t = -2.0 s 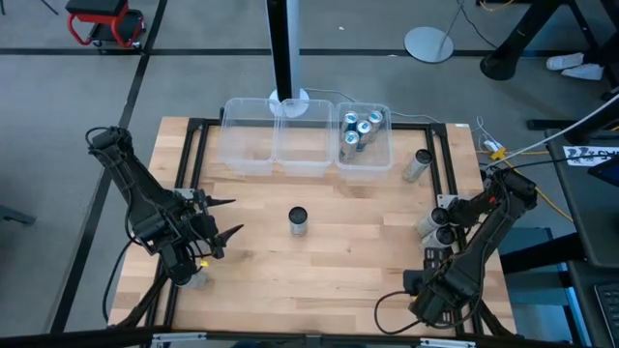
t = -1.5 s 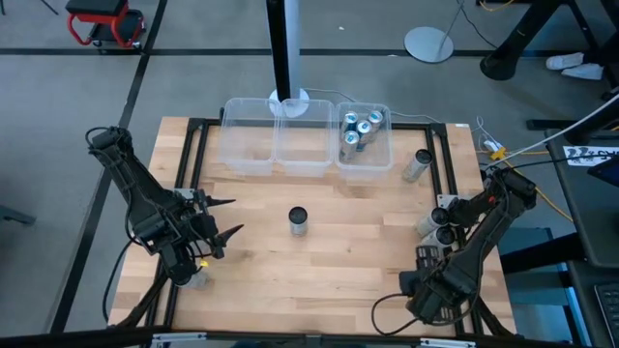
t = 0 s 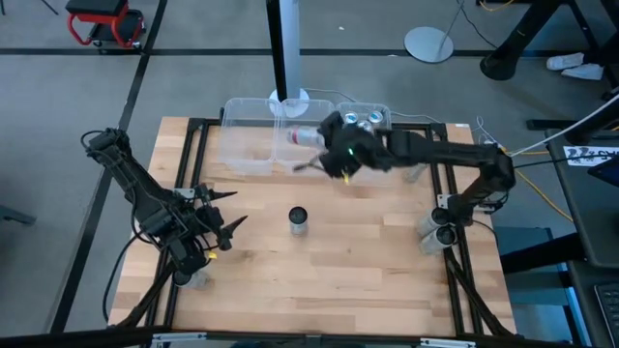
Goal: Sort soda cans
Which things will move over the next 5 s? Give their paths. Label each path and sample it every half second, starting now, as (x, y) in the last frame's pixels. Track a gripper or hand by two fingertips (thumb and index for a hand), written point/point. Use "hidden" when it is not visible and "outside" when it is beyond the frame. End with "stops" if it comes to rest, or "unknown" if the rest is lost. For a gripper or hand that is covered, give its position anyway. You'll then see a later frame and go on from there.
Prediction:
white and pink soda can: (308, 137) (311, 117) (309, 114) (309, 116) hidden hidden hidden (308, 124) stops
hand on the right: outside outside (340, 340)/(353, 322) (340, 338)/(351, 319) (340, 337)/(346, 318) (338, 335)/(343, 313) (336, 333)/(341, 309) (340, 345)/(351, 333) outside outside outside
robot's left gripper: (238, 193)/(248, 215) (240, 185)/(251, 206) (257, 183)/(267, 203) (259, 182)/(269, 203) (259, 183)/(268, 204) (259, 184)/(268, 205) (259, 184)/(268, 205) (259, 184)/(267, 205) (260, 191)/(268, 212) (269, 196)/(277, 218) (287, 196)/(294, 216)
robot's right gripper: (326, 145)/(319, 131) (330, 120)/(321, 108) (323, 117)/(313, 107) (329, 124)/(317, 115) (327, 130)/(316, 120) (324, 129)/(310, 117) (319, 122)/(306, 109) (326, 124)/(312, 110) (344, 160)/(326, 146) (364, 195)/(347, 184) (355, 214)/(349, 203)

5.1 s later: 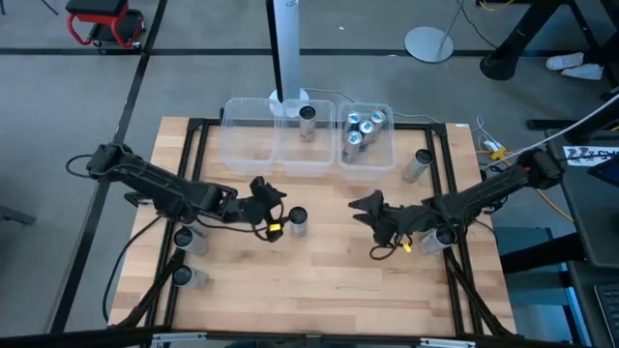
silver can with black top: (298, 221) (299, 225) (297, 226) (298, 226) (300, 212) (303, 171) (295, 134) (290, 124) (291, 123) hidden hidden
robot's left gripper: (288, 196)/(295, 216) (299, 204)/(303, 226) (301, 210)/(304, 231) (301, 212)/(304, 233) (306, 213)/(308, 230) (302, 157)/(308, 175) (292, 118)/(301, 132) (291, 114)/(301, 126) (291, 112)/(302, 122) (292, 111)/(303, 120) (291, 109)/(302, 117)

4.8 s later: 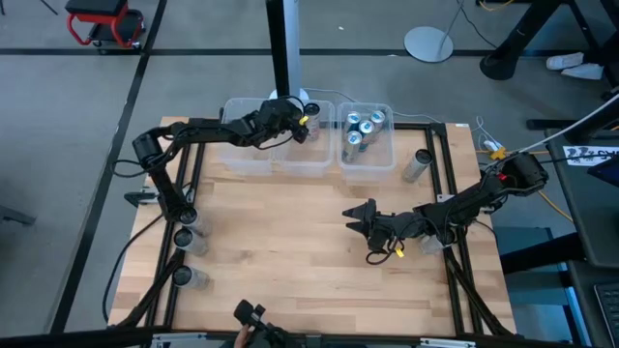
robot's left gripper: (291, 109)/(303, 118) (291, 111)/(303, 119) (291, 110)/(304, 120) (289, 107)/(303, 118) (290, 109)/(303, 123) (297, 123)/(308, 139) (290, 152)/(296, 173) (273, 189)/(276, 211) (243, 213)/(249, 232) (260, 229)/(261, 251) (246, 247)/(249, 271)

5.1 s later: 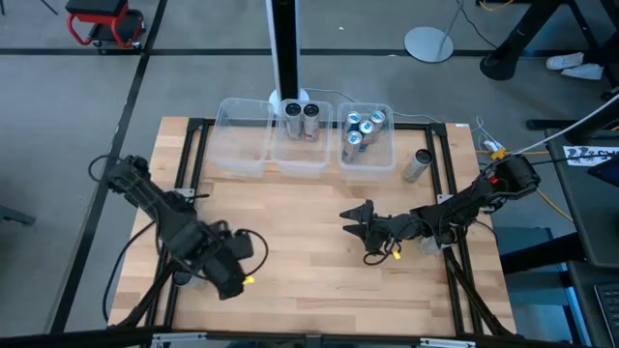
robot's left gripper: (237, 251)/(242, 274) (190, 268)/(204, 287) (173, 269)/(190, 287) (177, 268)/(193, 285) (177, 269)/(193, 285) (187, 275)/(197, 288) (221, 250)/(228, 266) (259, 186)/(265, 203) (269, 123)/(277, 138) (274, 113)/(282, 125) (285, 125)/(290, 138)

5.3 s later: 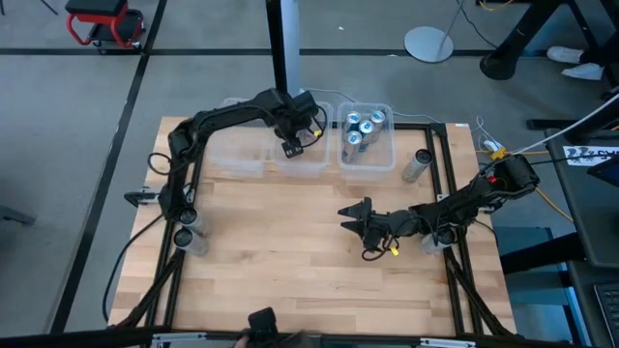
hand on the left: (270, 341)/(246, 336) (269, 339)/(244, 328) (268, 337)/(243, 323) outside outside outside outside outside outside outside outside
robot's left gripper: (287, 131)/(291, 144) (287, 125)/(293, 143) (286, 122)/(292, 143) (289, 143)/(294, 169) (281, 184)/(283, 213) (278, 192)/(280, 219) stops
robot's right gripper: (341, 224)/(338, 212) (341, 224)/(338, 213) (341, 224)/(338, 213) (341, 227)/(338, 216) (333, 227)/(327, 214) (379, 230)/(369, 208) (427, 264)/(424, 239) (438, 262)/(437, 239) (431, 266)/(425, 243) (405, 260)/(395, 238) (357, 239)/(348, 217)

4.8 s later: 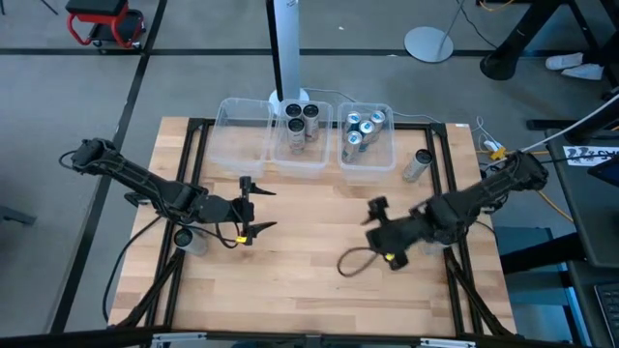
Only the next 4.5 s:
silver and light blue can: (437, 241) hidden hidden hidden hidden hidden hidden (399, 241) (358, 215) (328, 168)
robot's right gripper: (372, 250)/(365, 228) (381, 231)/(371, 207) (428, 258)/(416, 236) (441, 258)/(431, 237) (437, 251)/(427, 230) (450, 250)/(441, 230) (453, 248)/(444, 230) (427, 250)/(420, 235) (376, 220)/(370, 206) (339, 171)/(333, 159)

